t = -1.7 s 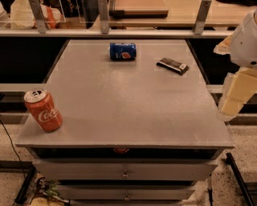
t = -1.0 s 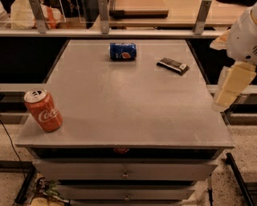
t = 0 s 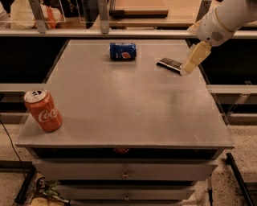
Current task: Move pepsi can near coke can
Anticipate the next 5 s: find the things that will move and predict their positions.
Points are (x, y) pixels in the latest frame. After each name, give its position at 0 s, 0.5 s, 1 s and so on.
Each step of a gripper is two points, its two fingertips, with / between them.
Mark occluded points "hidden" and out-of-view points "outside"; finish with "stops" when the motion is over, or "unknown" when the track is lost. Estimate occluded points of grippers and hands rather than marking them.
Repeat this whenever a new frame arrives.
robot gripper: (183, 73)/(188, 31) (177, 72)/(183, 30) (166, 69)/(171, 28) (154, 65)/(159, 26) (145, 62)/(153, 26) (138, 63)/(148, 27) (131, 64)/(143, 29) (128, 64)/(137, 34) (126, 62)/(131, 43) (128, 60)/(133, 43) (129, 59)/(134, 42)

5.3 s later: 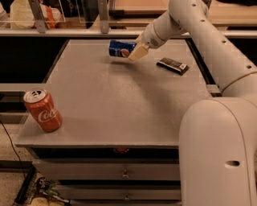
blue Pepsi can: (123, 49) (122, 47) (117, 52) (117, 52) (116, 57) (111, 65) (100, 77) (88, 84) (77, 92) (72, 96) (69, 100)
robot gripper: (131, 58)/(135, 41) (131, 57)/(135, 39) (127, 62)/(131, 42) (127, 62)/(131, 42) (126, 67)/(130, 46) (122, 76)/(126, 54) (113, 88)/(115, 64) (101, 95)/(102, 72) (91, 102)/(92, 79) (85, 106)/(87, 83) (83, 110)/(85, 86)

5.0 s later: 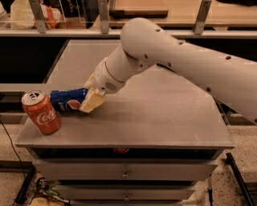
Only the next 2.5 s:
robot gripper: (83, 110)/(85, 86) (81, 111)/(84, 87) (82, 117)/(87, 81) (87, 123)/(92, 75) (98, 123)/(99, 74) (116, 121)/(116, 71)

